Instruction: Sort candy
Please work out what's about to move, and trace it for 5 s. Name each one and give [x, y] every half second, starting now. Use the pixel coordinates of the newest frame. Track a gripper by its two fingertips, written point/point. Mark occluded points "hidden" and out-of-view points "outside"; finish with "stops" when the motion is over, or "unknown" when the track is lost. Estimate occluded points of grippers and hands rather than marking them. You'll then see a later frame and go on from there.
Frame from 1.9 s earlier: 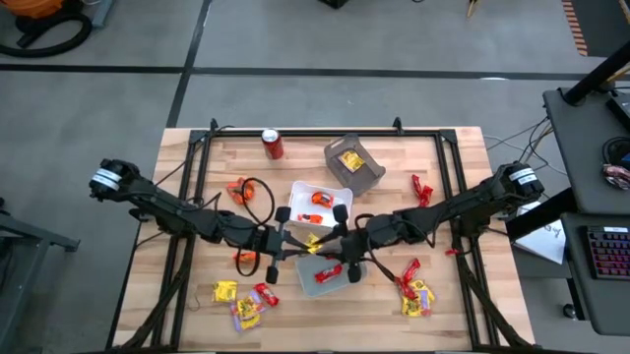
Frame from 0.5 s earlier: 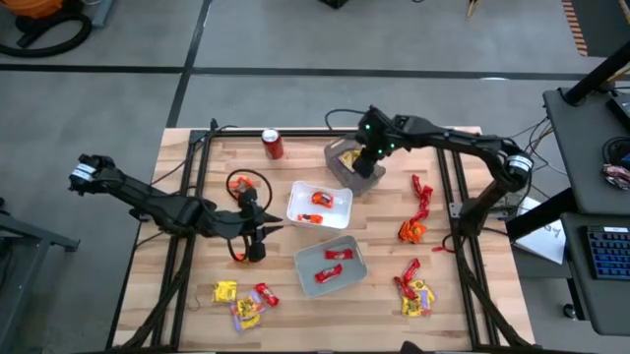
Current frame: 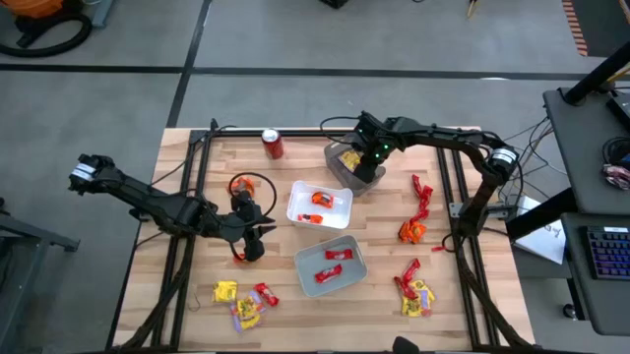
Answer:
orange wrapped candy: [237, 195] [237, 195] [237, 195] hidden hidden hidden hidden hidden [294, 209] [304, 213] [306, 213]
robot's left gripper: [274, 222]/[275, 226] [274, 222]/[275, 226] [274, 222]/[275, 226] [266, 213]/[269, 216] [249, 199]/[256, 204] [240, 199]/[250, 206] [242, 201]/[245, 204] [250, 205]/[250, 205] [291, 217]/[291, 217] [307, 221]/[307, 221] [307, 221]/[307, 221]
robot's right gripper: [362, 166]/[363, 166] [359, 166]/[360, 164] [352, 151]/[354, 148] [347, 172]/[348, 168] [341, 205]/[342, 200] [341, 206]/[341, 201] [341, 209]/[341, 204] [342, 217]/[343, 212] [327, 220]/[327, 214] [318, 218]/[318, 212] [318, 206]/[318, 204]

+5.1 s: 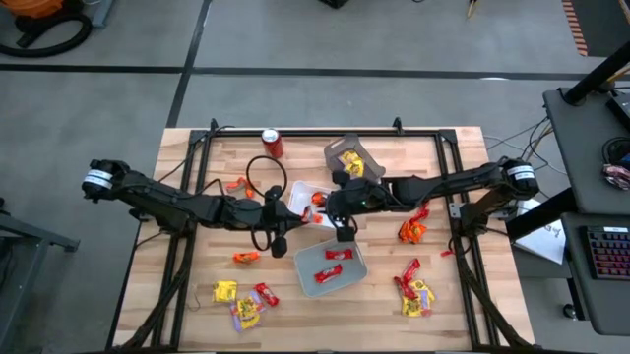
orange wrapped candy: [306, 213] [313, 210] [317, 208] stops
robot's left gripper: [307, 221]/[307, 221] [314, 217]/[314, 217] [317, 213]/[317, 213] [315, 208]/[316, 212] [306, 204]/[309, 212] [270, 205]/[274, 212] [254, 240]/[257, 247] [247, 250]/[249, 257] [258, 235]/[260, 243] [266, 216]/[269, 225] [278, 217]/[280, 226]
robot's right gripper: [318, 211]/[318, 208] [317, 216]/[317, 201] [317, 213]/[316, 204] [318, 208]/[318, 208] [334, 201]/[334, 201] [335, 202]/[335, 202] [338, 203]/[338, 203] [355, 220]/[355, 220] [394, 245]/[394, 245] [414, 274]/[413, 267] [418, 276]/[415, 266]

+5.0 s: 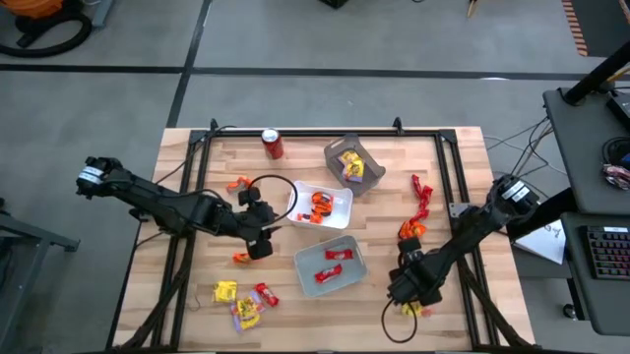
red candy bar: hidden hidden hidden [331, 253] [325, 255] [320, 263] [317, 268] stops
yellow candy packet: [224, 291] [224, 291] [224, 291] [224, 291] [224, 291] hidden hidden hidden [249, 263] [263, 227] [278, 199]
robot's left gripper: [278, 217]/[280, 226] [279, 217]/[281, 226] [279, 217]/[281, 226] [267, 238]/[268, 247] [246, 261]/[249, 269] [223, 278]/[229, 284] [220, 278]/[229, 286] [227, 284]/[228, 285] [243, 264]/[243, 264] [267, 214]/[267, 214] [281, 192]/[281, 192]
robot's right gripper: [418, 276]/[415, 266] [411, 271]/[409, 266] [380, 252]/[380, 251] [337, 251]/[337, 249] [333, 250]/[332, 244] [332, 248]/[331, 242] [332, 249]/[330, 243] [332, 249]/[330, 243] [330, 250]/[328, 244] [309, 250]/[309, 244] [307, 213]/[309, 207]

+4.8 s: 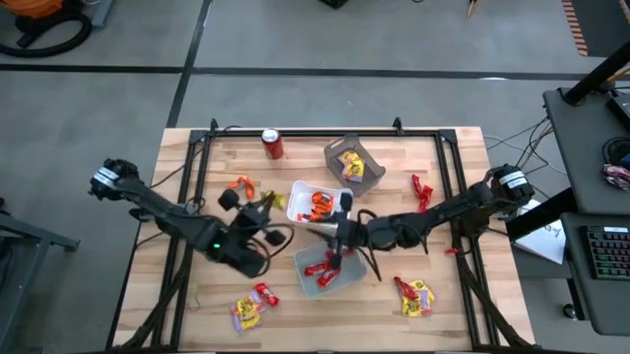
yellow candy packet: [273, 200] [285, 199] [296, 203] [302, 206] [318, 184] [350, 168] hidden hidden hidden hidden [357, 160]
robot's left gripper: [274, 194]/[274, 194] [287, 193]/[287, 193] [299, 199]/[299, 199] [301, 203]/[302, 204] [287, 198]/[291, 205] [281, 204]/[284, 211] [280, 210]/[283, 217] [273, 206]/[275, 213] [258, 187]/[260, 189] [247, 181]/[256, 186] [246, 184]/[255, 191]
robot's right gripper: [307, 226]/[309, 220] [303, 211]/[306, 202] [301, 210]/[304, 199] [303, 205]/[303, 205] [314, 188]/[314, 188] [357, 149]/[357, 149] [353, 153]/[358, 149] [340, 165]/[347, 157] [336, 189]/[341, 180] [331, 193]/[336, 184] [330, 193]/[335, 183]

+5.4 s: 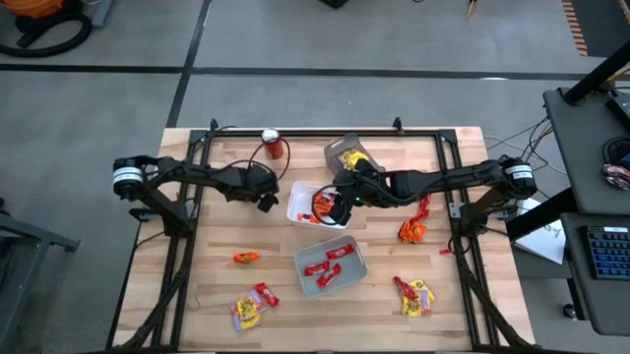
orange wrapped candy: hidden hidden [303, 191] [318, 200] [320, 210] [323, 219] stops
robot's left gripper: [251, 187]/[253, 189] [267, 186]/[267, 187] [311, 189]/[311, 189] [323, 198]/[323, 198] [319, 197]/[321, 203] [305, 200]/[307, 208] [293, 208]/[294, 217] stops
robot's right gripper: [331, 193]/[336, 184] [334, 200]/[339, 190] [338, 212]/[342, 201] [341, 215]/[345, 205] [340, 215]/[344, 205] [349, 218]/[354, 208] [379, 232]/[385, 224] [395, 269]/[401, 261] [396, 281]/[403, 274] [393, 281]/[398, 276] [389, 276]/[389, 276]

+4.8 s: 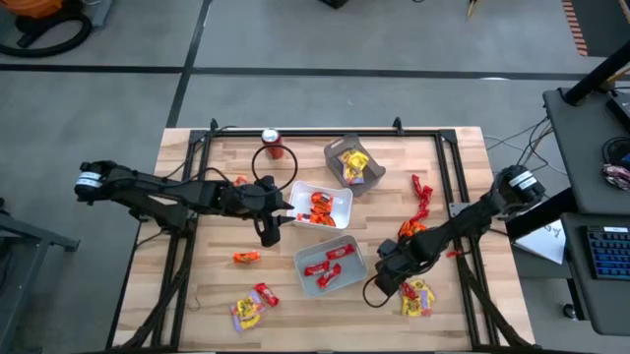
red candy bar: [405, 288] hidden hidden [345, 266] stops
orange wrapped candy: [236, 185] [236, 185] [236, 185] [236, 185] hidden hidden hidden hidden hidden [306, 188] [306, 191]
robot's left gripper: [293, 209]/[294, 217] [294, 208]/[295, 217] [284, 211]/[286, 219] [271, 205]/[274, 212] [259, 198]/[263, 205] [238, 179]/[243, 183] [232, 179]/[239, 187] [236, 185]/[240, 190] [251, 180]/[252, 180] [300, 185]/[300, 186] [309, 196]/[309, 196]
robot's right gripper: [395, 278]/[395, 278] [373, 260]/[373, 260] [340, 246]/[340, 246] [339, 252]/[339, 250] [341, 248]/[341, 246] stops

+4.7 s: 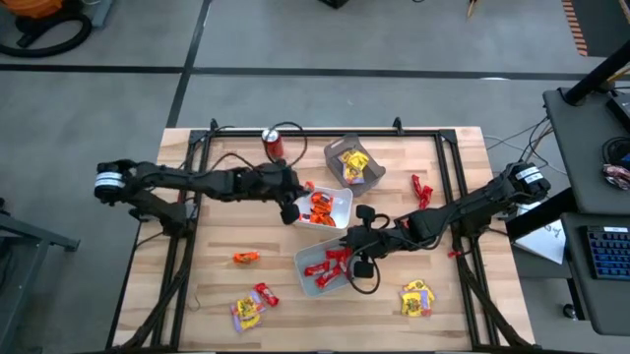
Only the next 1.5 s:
orange wrapped candy: [306, 188] [306, 193] [307, 198] [307, 204]
robot's left gripper: [308, 191]/[308, 191] [308, 195]/[308, 197] [305, 191]/[308, 199] [298, 201]/[300, 211]
robot's right gripper: [340, 244]/[340, 242] [339, 244]/[339, 242] [339, 243]/[339, 241] [360, 231]/[361, 229]

